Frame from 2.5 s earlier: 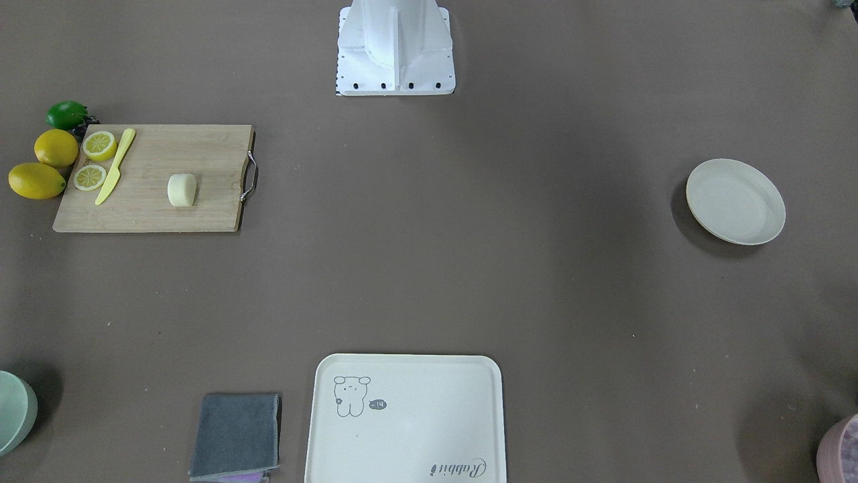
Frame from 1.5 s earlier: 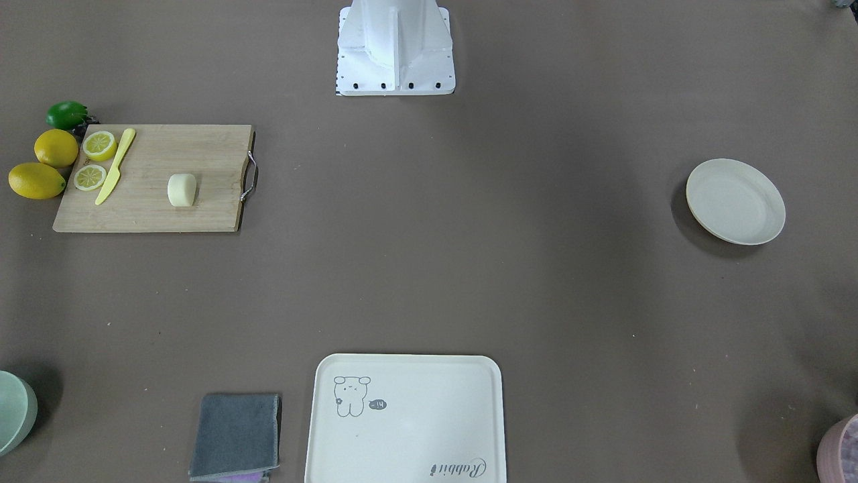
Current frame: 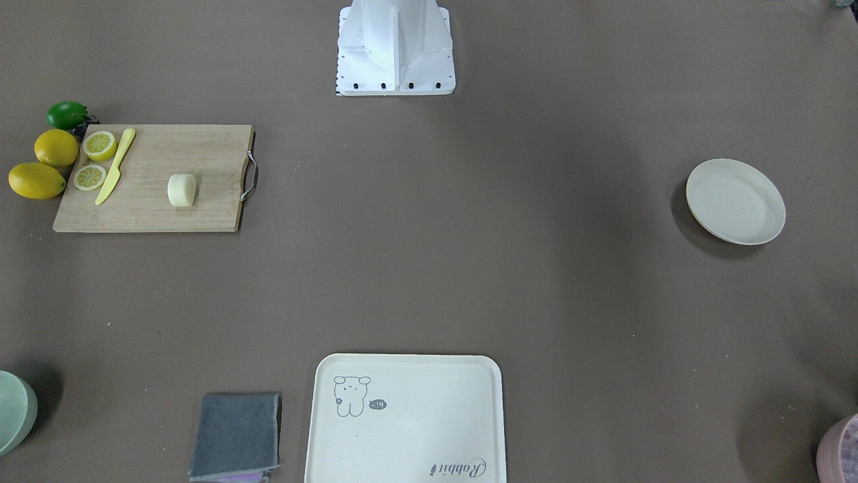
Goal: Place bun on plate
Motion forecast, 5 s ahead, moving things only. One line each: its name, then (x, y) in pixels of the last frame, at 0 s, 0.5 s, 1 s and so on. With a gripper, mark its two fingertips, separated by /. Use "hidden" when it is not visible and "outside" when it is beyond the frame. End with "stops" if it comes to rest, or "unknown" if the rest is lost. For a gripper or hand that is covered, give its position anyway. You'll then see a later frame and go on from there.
round white plate: (736, 201) (736, 201) (736, 201) (736, 201) (736, 201) (733, 201) (731, 200) (730, 202) (732, 214) (734, 226) (686, 231)
robot's left gripper: outside outside outside/(814, 229) (844, 220)/(799, 207) (824, 224)/(781, 208) (804, 225)/(766, 210) (786, 225)/(757, 213) (770, 221)/(767, 220) (780, 227)/(776, 225) (799, 230)/(797, 229) (754, 249)/(752, 249)

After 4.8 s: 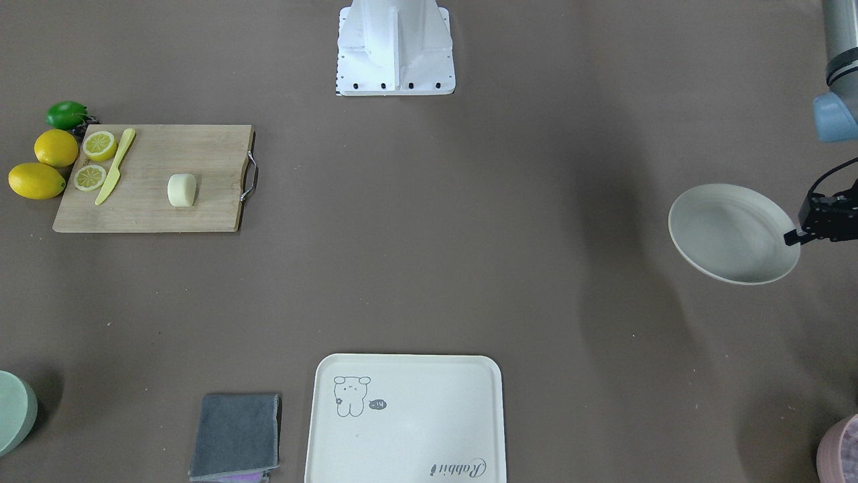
round white plate: (735, 233) (622, 229) (510, 224) (423, 220) (407, 221) (390, 221) (382, 221) stops
robot's left gripper: (788, 242)/(786, 241) (679, 248)/(677, 247) (542, 236)/(540, 236) (468, 220)/(466, 220) (436, 223)/(434, 222) (448, 229)/(420, 218) (507, 236)/(462, 217) (609, 252)/(563, 226) (670, 260)/(621, 231) (681, 268)/(630, 238) (687, 277)/(634, 246)
robot's right gripper: outside outside outside outside outside outside outside (81, 245)/(15, 263) (156, 227)/(99, 241) (181, 205)/(130, 212) (201, 196)/(153, 200)

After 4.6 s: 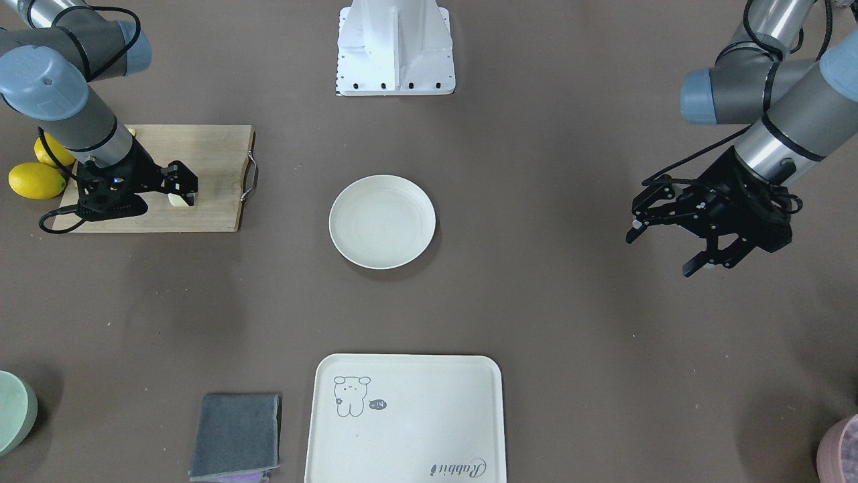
pale cream bun: (182, 189) (182, 190) (181, 192) (189, 191) (222, 206) (266, 216) (316, 222) (366, 228) (386, 236) (389, 243) (390, 246)
robot's left gripper: (683, 271)/(631, 241) (689, 279)/(635, 250) (694, 282)/(639, 253) (697, 282)/(642, 253) (698, 282)/(642, 253) (690, 277)/(636, 248) (687, 277)/(633, 249) (690, 282)/(637, 256) (701, 286)/(648, 261) (713, 289)/(658, 265) (813, 300)/(754, 285)
robot's right gripper: (191, 200)/(141, 207) (201, 195)/(152, 199) (200, 189)/(161, 193) (192, 187)/(185, 187) (213, 197)/(207, 198) (277, 214)/(273, 216) (348, 221)/(344, 223) (387, 225)/(382, 228) (406, 205)/(368, 229) (401, 198)/(358, 226) (326, 226)/(277, 255)

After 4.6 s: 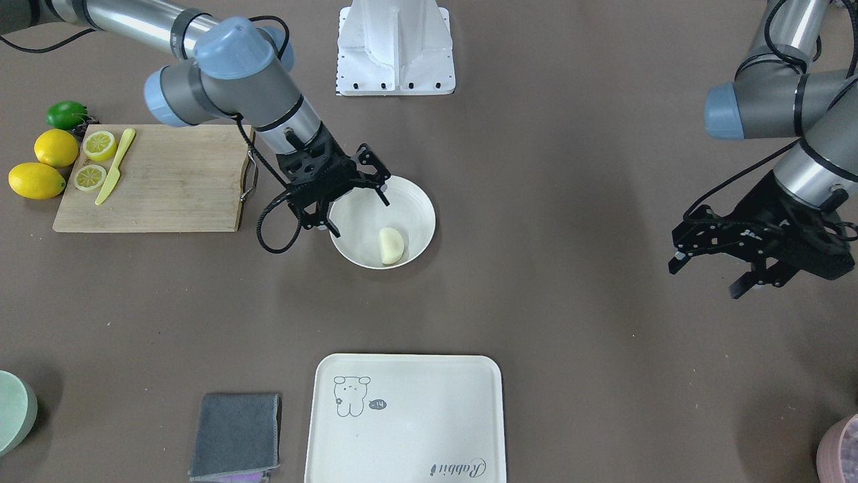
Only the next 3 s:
robot's left gripper: (729, 293)/(673, 270) (852, 296)/(793, 286) outside outside outside outside outside
robot's right gripper: (386, 204)/(341, 233) (289, 237)/(237, 268) (137, 281)/(73, 304) (4, 302)/outside outside outside outside

